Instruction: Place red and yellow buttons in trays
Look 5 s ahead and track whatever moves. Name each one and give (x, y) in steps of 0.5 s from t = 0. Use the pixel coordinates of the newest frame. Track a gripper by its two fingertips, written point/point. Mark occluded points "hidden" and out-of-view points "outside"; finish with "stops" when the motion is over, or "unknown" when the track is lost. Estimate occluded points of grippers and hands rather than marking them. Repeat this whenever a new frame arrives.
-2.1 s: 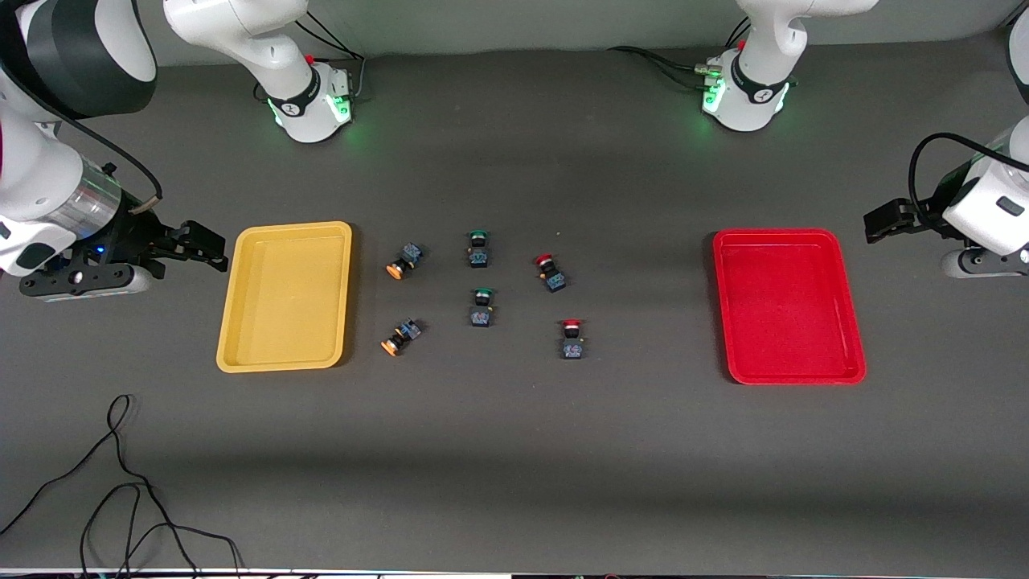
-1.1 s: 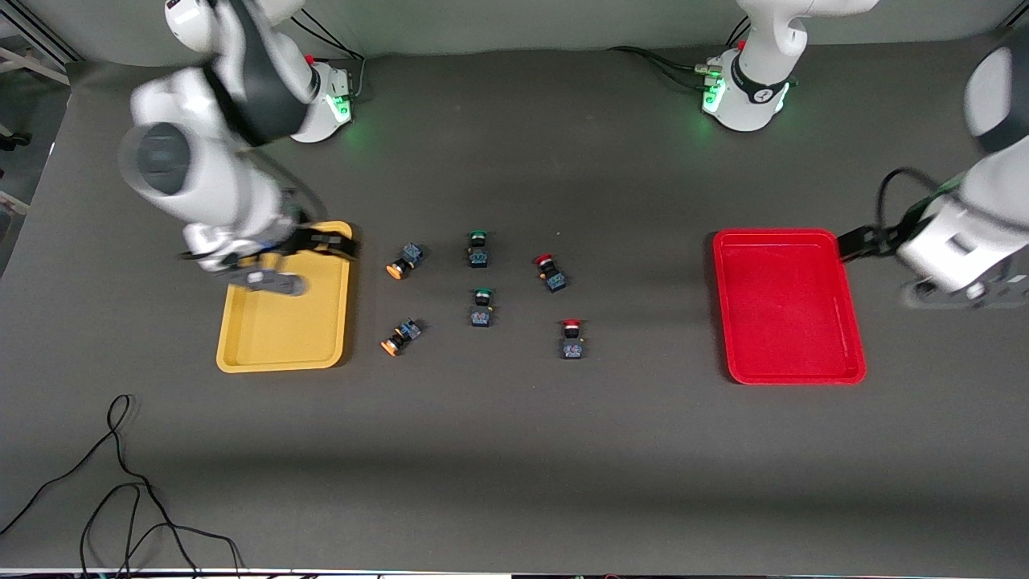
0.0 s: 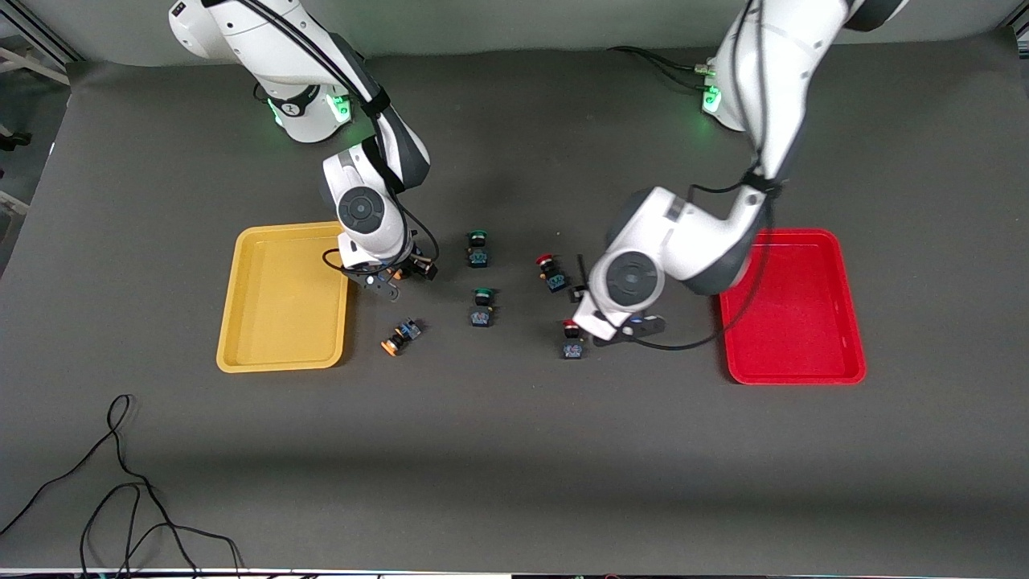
yellow push button: (407, 264) (402, 266) (340, 274) (318, 283) (310, 286) hidden hidden hidden hidden hidden hidden
yellow push button: (400, 336) (400, 336) (400, 336) (400, 336) (400, 336) (401, 337) (401, 340) (399, 341) (397, 342) (391, 342) (375, 341)
red push button: (550, 272) hidden hidden hidden hidden (718, 244) (756, 269) hidden hidden hidden hidden
robot's left gripper: (585, 293)/(628, 281) (537, 291)/(572, 272) (532, 286)/(563, 268) (544, 283)/(560, 275) (610, 282)/(628, 273) (725, 246)/(747, 239) (748, 266)/(768, 262) (741, 275)/(769, 269) (759, 263)/(812, 252) (656, 297)/(708, 292) (572, 337)/(617, 332)
robot's right gripper: (395, 257)/(425, 273) (401, 264)/(415, 272) (333, 276)/(349, 285) (297, 282)/(312, 289) (281, 298)/(316, 316) (376, 325)/(410, 346) (388, 333)/(413, 350) (366, 344)/(367, 345) (332, 340)/(347, 350) (373, 331)/(405, 350) (388, 335)/(405, 344)

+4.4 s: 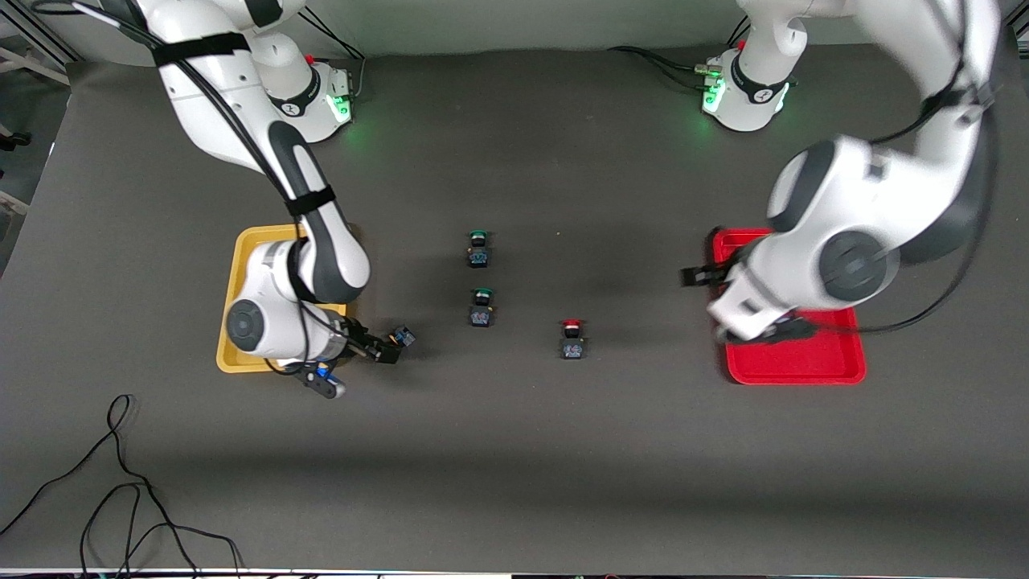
yellow push button: (396, 343) (380, 341) (364, 340) (345, 337) (324, 334) (304, 331) stops
red push button: (572, 339) (572, 339) (572, 339) hidden hidden hidden (691, 304) (817, 266) (844, 289) (813, 306) (809, 308)
robot's left gripper: (692, 278)/(746, 272) (589, 330)/(635, 324) (564, 357)/(607, 352) (557, 351)/(599, 348) (560, 352)/(592, 351) (571, 353)/(590, 353) (674, 328)/(698, 328) (806, 286)/(832, 288) (833, 303)/(854, 305) (805, 317)/(823, 319) (800, 316)/(824, 320)
robot's right gripper: (367, 333)/(397, 351) (384, 333)/(408, 346) (381, 336)/(392, 342) (289, 328)/(300, 334) (291, 324)/(307, 332) (268, 330)/(300, 345) (200, 294)/(241, 300) (139, 222)/(192, 221) (150, 229)/(204, 228) (158, 236)/(211, 236) (142, 244)/(196, 245)

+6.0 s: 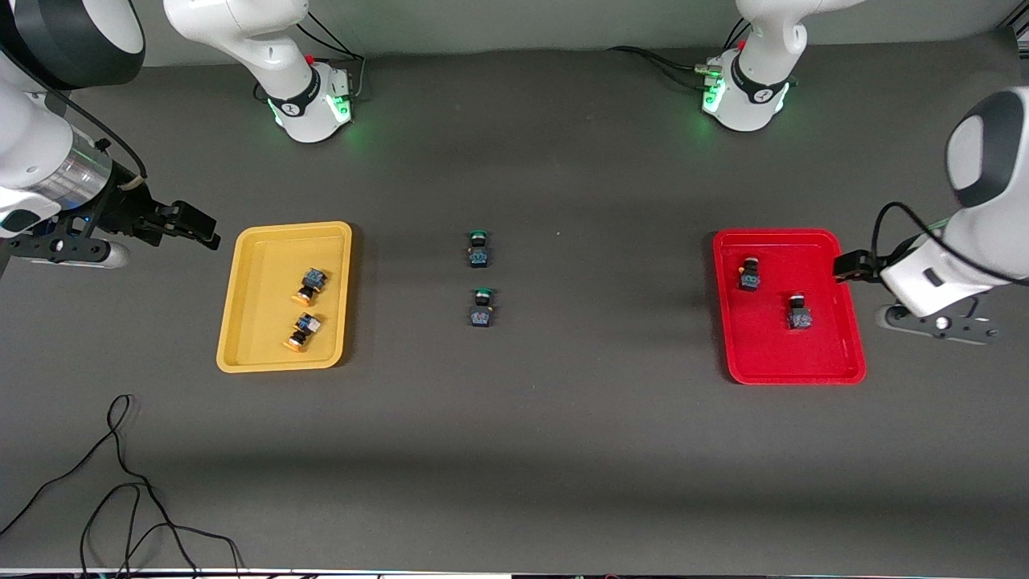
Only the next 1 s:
robot's left gripper: (843, 279)/(905, 288) (874, 264)/(942, 272) (879, 253)/(952, 255)

